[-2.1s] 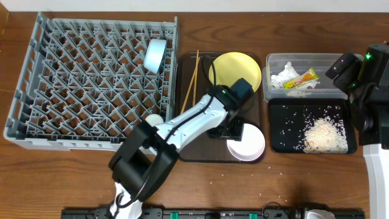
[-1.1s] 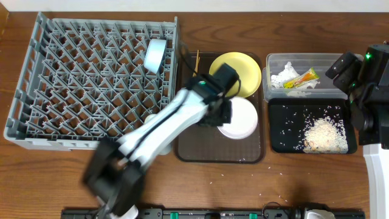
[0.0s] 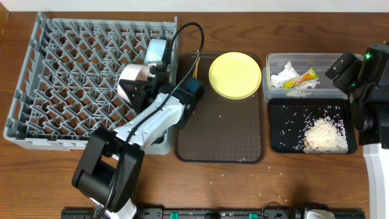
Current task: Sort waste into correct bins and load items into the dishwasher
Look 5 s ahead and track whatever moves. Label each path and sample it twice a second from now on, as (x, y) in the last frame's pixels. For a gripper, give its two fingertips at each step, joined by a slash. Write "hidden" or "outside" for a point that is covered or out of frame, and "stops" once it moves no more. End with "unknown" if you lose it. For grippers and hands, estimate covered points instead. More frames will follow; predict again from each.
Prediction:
pale pink bowl: (132, 82) (137, 84) (142, 88) (148, 93) (153, 94) (156, 95) stops
yellow plate: (235, 75) (235, 75) (235, 75) (235, 75) (236, 75) (236, 75) (236, 75) (238, 74) (242, 72) (241, 78) (237, 89)
robot's left gripper: (121, 80)/(121, 80) (125, 86)/(126, 85) (126, 95)/(131, 93) (136, 103)/(148, 99) (153, 104)/(167, 101) (191, 82)/(207, 81) (208, 92)/(221, 87) (211, 91)/(221, 85) (216, 86)/(217, 86) (208, 92)/(209, 92) (200, 87)/(212, 83)

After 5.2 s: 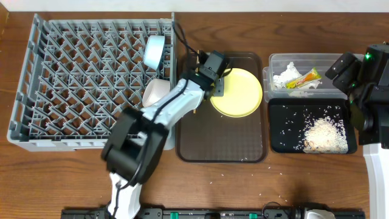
robot's left gripper: (200, 88)/(215, 86) (200, 88)/(214, 88) (210, 88)/(211, 88) (204, 80)/(205, 80) (196, 69)/(201, 69) (199, 92)/(211, 91) (199, 98)/(212, 96) (203, 99)/(212, 95) (207, 96)/(208, 95) (197, 77)/(198, 77) (195, 98)/(205, 94)

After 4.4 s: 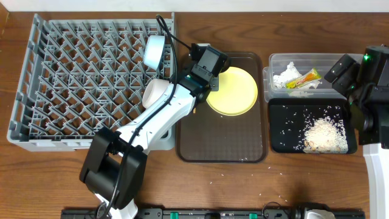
yellow plate: (232, 91) (232, 91) (232, 91) (232, 91) (236, 90) (241, 86) (216, 61) (160, 43) (125, 34) (113, 37) (114, 45)
robot's left gripper: (198, 77)/(199, 77) (194, 95)/(203, 92) (204, 113)/(213, 107) (210, 117)/(218, 111) (214, 113)/(215, 112) (216, 98)/(217, 98) (196, 78)/(197, 77) (127, 58)/(128, 57) (82, 46)/(83, 45) (85, 44)/(86, 44) (90, 48)/(91, 47)

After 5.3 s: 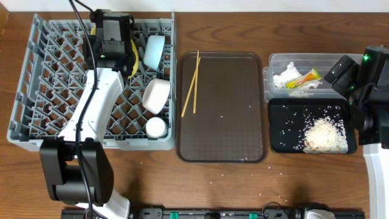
yellow plate: (114, 49) (106, 50) (100, 50) (105, 47) (119, 42) (122, 47) (125, 49) stops
wooden chopstick: (196, 82) (196, 82) (196, 82) (196, 82) (196, 82) (196, 82) (196, 82) (196, 82) (198, 84) (202, 87) (205, 91)
robot's left gripper: (86, 48)/(93, 47) (94, 49)/(106, 47) (120, 55)/(122, 55) (127, 62)/(128, 61) (133, 68)/(134, 68) (127, 59)/(128, 59) (155, 54)/(157, 53) (187, 75)/(200, 75) (189, 89)/(202, 87) (195, 98)/(203, 96) (202, 103)/(203, 103)

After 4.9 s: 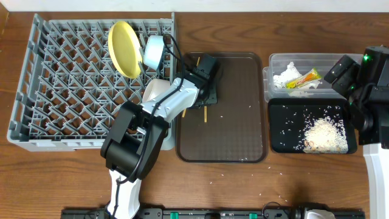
wooden chopstick: (205, 91) (204, 96) (203, 100) (203, 98) (184, 96) (136, 94) (132, 104) (138, 108) hidden hidden hidden
robot's left gripper: (203, 101)/(203, 101) (203, 103)/(206, 102) (195, 102)/(205, 99) (201, 98)/(202, 98) (184, 79)/(185, 79) (120, 86)/(121, 86) (120, 92)/(128, 92) (188, 74)/(199, 75) (185, 77)/(197, 77) (184, 80)/(198, 81) (184, 87)/(198, 88)

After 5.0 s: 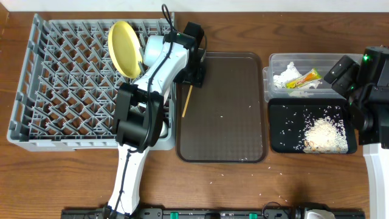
wooden chopstick: (191, 87) (191, 87) (201, 91) (206, 94) (145, 91) (133, 97) (137, 103) stops
robot's left gripper: (184, 87)/(198, 88) (187, 92)/(199, 93) (196, 94)/(202, 96) (203, 96)/(204, 96) (124, 80)/(125, 80) (118, 91)/(133, 90) (104, 88)/(131, 83) (88, 136)/(114, 124) (121, 134)/(147, 124) (110, 127)/(138, 119) (99, 133)/(125, 124)

